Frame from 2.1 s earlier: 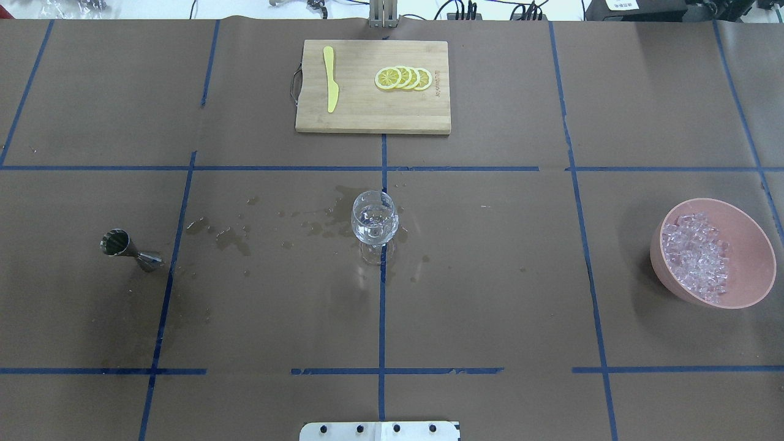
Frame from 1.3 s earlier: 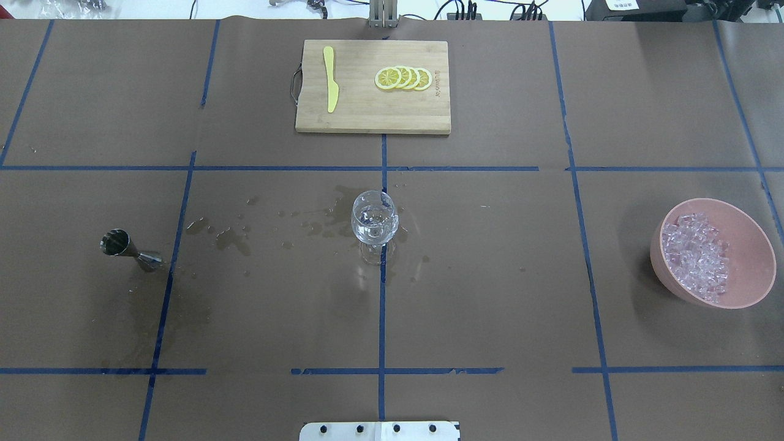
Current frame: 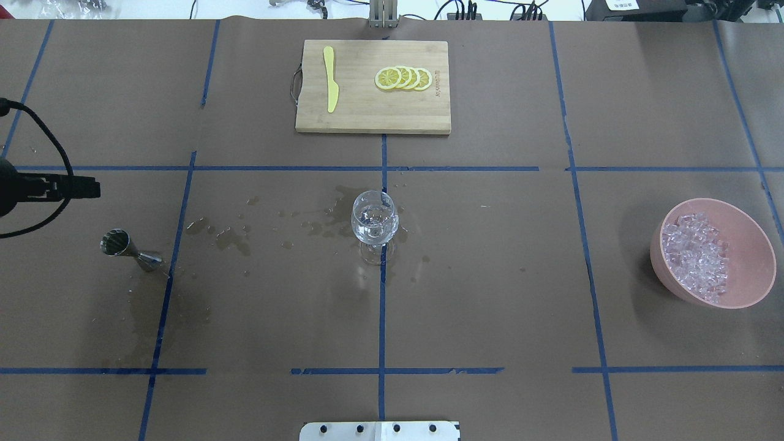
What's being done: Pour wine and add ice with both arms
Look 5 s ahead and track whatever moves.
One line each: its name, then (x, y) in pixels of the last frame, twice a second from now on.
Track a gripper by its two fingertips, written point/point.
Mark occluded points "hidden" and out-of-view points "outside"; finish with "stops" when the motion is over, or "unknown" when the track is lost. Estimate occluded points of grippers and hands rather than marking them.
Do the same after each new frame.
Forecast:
robot's left gripper: (35, 191)/(95, 191) (53, 240)/(109, 236) (81, 280)/(137, 272) (84, 273)/(137, 261) (92, 258)/(143, 248) (99, 258)/(149, 248) (113, 253)/(161, 244) (113, 250)/(159, 243) (119, 248)/(156, 243) stops

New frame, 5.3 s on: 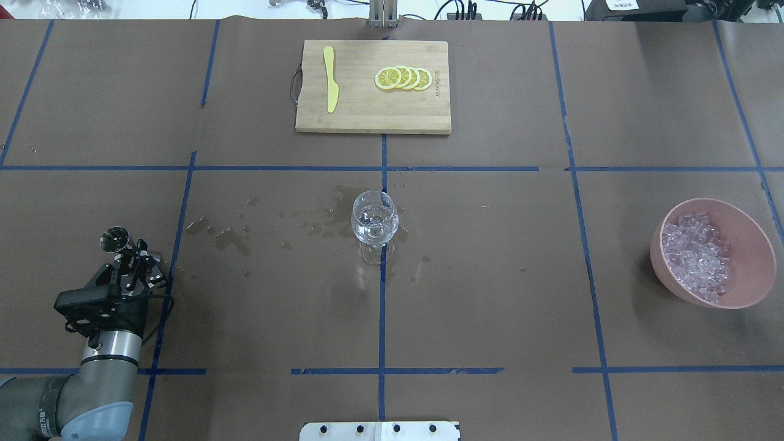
steel jigger: (131, 249) (133, 241) (139, 227) (156, 198) (179, 161) (178, 149) (178, 137) (197, 130) (243, 135) (285, 145) (306, 147)
robot's left gripper: (132, 244)/(144, 242) (137, 237)/(148, 235) (140, 226)/(151, 224) (167, 195)/(179, 193) (181, 154)/(194, 153) (169, 126)/(183, 125) (173, 126)/(187, 125) (196, 124)/(210, 124) (249, 129)/(263, 131) (288, 151)/(301, 154) (306, 148)/(319, 152)
robot's right gripper: outside outside (783, 138)/outside (779, 140)/outside (778, 141)/outside (753, 149)/outside (711, 161)/(761, 173) (706, 168)/(756, 178) (705, 173)/(755, 183) stops

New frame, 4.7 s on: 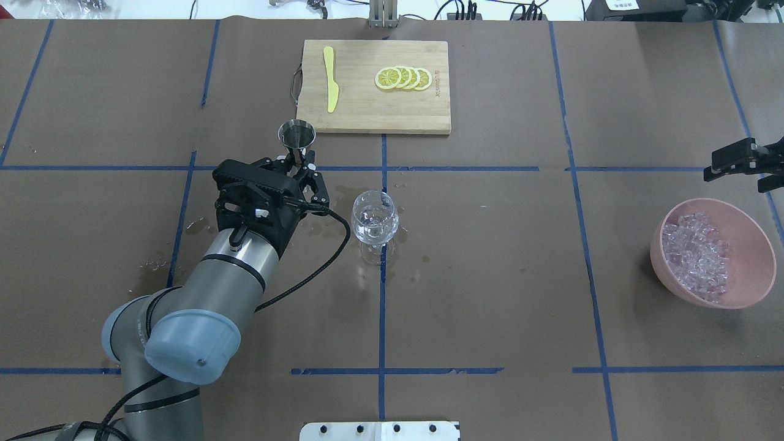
steel jigger: (300, 148) (309, 150) (312, 154) (315, 160) (320, 170) (326, 180) (325, 179) (324, 177) (323, 176) stops
robot's left gripper: (300, 150)/(312, 153) (310, 151)/(323, 155) (309, 152)/(321, 157) (313, 162)/(326, 167) (320, 168)/(332, 174) (322, 173)/(333, 181) (320, 169)/(329, 178) (318, 164)/(326, 173) (316, 161)/(323, 170) (317, 157)/(322, 167) (314, 154)/(318, 164)

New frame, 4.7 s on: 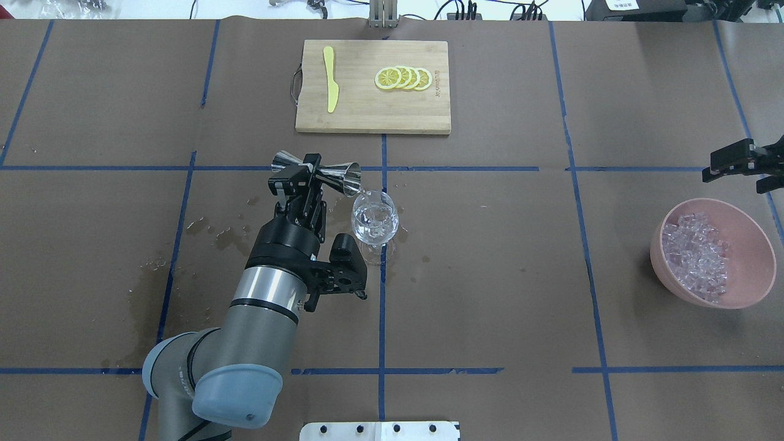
steel jigger: (320, 173) (316, 175) (319, 179) (324, 183) (325, 186) (307, 187) (296, 182) (266, 178) (222, 169) (167, 173) (125, 177)
robot's left gripper: (316, 155)/(320, 164) (315, 156)/(318, 165) (318, 161)/(320, 170) (322, 167)/(327, 177) (317, 170)/(327, 179) (306, 174)/(319, 180) (296, 169)/(310, 174) (268, 168)/(281, 173) (223, 161)/(236, 165) (175, 168)/(188, 172) (130, 173)/(143, 176)

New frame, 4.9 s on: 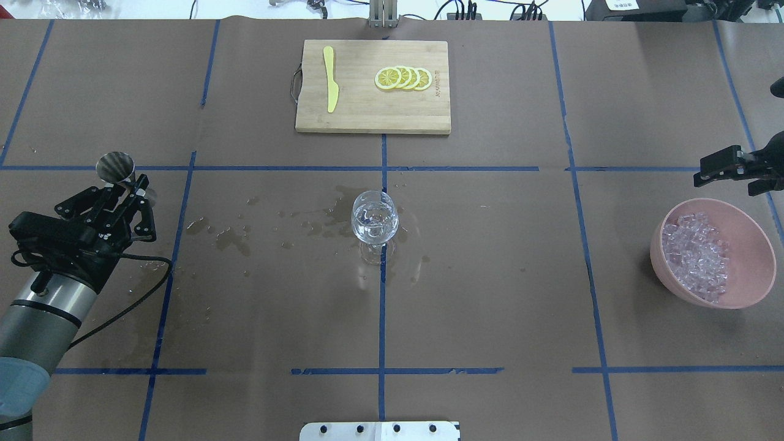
steel jigger: (127, 178) (116, 174) (114, 177) (112, 180) (112, 180) (113, 180) (114, 182) (113, 188) (113, 193) (112, 203) (114, 220)
robot's left gripper: (134, 173)/(147, 176) (125, 169)/(138, 172) (123, 171)/(135, 174) (120, 176)/(132, 178) (120, 176)/(133, 178) (121, 176)/(134, 178) (122, 176)/(135, 178) (122, 178)/(135, 180) (121, 186)/(133, 188) (119, 198)/(131, 198) (123, 216)/(134, 216)
robot's right gripper: (697, 182)/(748, 190) (694, 200)/(744, 205) (688, 220)/(738, 223) (684, 236)/(734, 237) (683, 247)/(733, 248) (681, 258)/(729, 258) (687, 261)/(718, 261) (696, 259)/(707, 260) (699, 250)/(710, 250) (707, 233)/(718, 234) (713, 220)/(724, 221)

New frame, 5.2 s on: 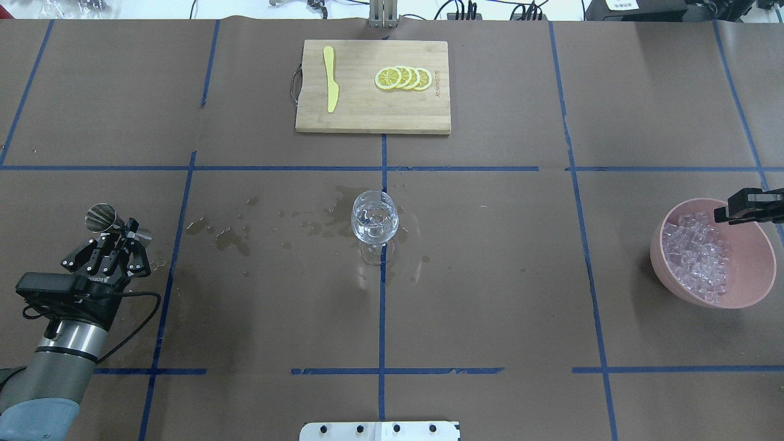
steel jigger: (116, 227) (130, 235) (137, 239) (142, 243) stops
robot's left gripper: (124, 220)/(135, 221) (135, 229)/(146, 230) (145, 233)/(156, 234) (143, 233)/(157, 234) (140, 234)/(158, 235) (137, 234)/(159, 236) (127, 236)/(162, 239) (131, 244)/(178, 249) (122, 251)/(168, 258) (111, 265)/(156, 275) (114, 277)/(157, 289)
robot's right gripper: (717, 216)/(728, 217) (726, 201)/(737, 203) (728, 198)/(739, 199) (729, 197)/(740, 199) (728, 195)/(739, 197) (727, 195)/(738, 196) (727, 194)/(738, 196) (728, 195)/(738, 196) (728, 194)/(739, 195) (719, 190)/(730, 191) (659, 169)/(669, 171)

